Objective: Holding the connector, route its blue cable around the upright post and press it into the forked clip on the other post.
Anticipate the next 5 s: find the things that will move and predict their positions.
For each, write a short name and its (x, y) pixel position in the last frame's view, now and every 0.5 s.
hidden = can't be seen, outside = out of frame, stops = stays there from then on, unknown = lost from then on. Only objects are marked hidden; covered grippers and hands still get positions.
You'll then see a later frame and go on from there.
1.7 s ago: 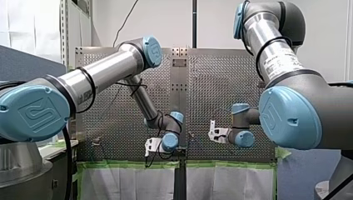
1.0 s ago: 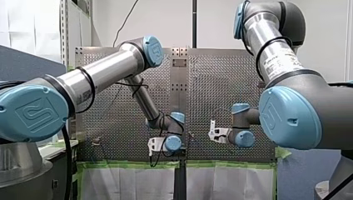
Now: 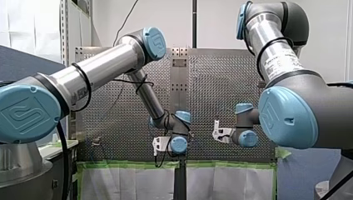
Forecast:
robot's left gripper: (176, 143) (177, 143) (179, 141) (179, 141) (182, 137) (181, 137) (181, 139) (182, 141) (181, 145) (180, 141) (180, 137)
robot's right gripper: (224, 133) (229, 134) (233, 132) stops

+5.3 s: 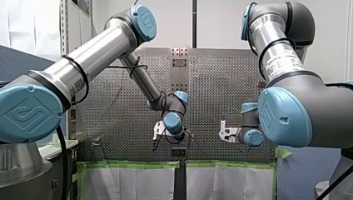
robot's left gripper: (181, 136) (178, 141) (178, 141) (178, 144) (179, 148) (178, 144) (178, 137) (180, 136) (182, 137) (181, 141) (182, 142)

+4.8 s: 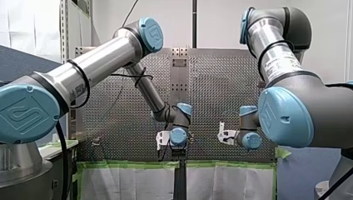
robot's left gripper: (182, 140) (182, 141) (181, 140) (180, 139) (181, 136) (178, 134) (177, 132) (176, 133) (178, 136) (179, 137) (182, 138)
robot's right gripper: (230, 135) (231, 132) (231, 132) (231, 132) (233, 131) (236, 130) stops

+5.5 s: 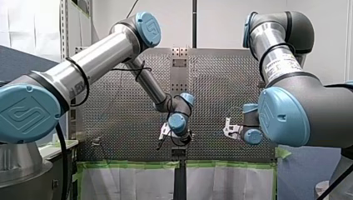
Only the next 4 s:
robot's left gripper: (188, 139) (189, 139) (189, 138) (191, 129) (190, 120) (185, 110) (181, 101) (175, 94) (167, 91)

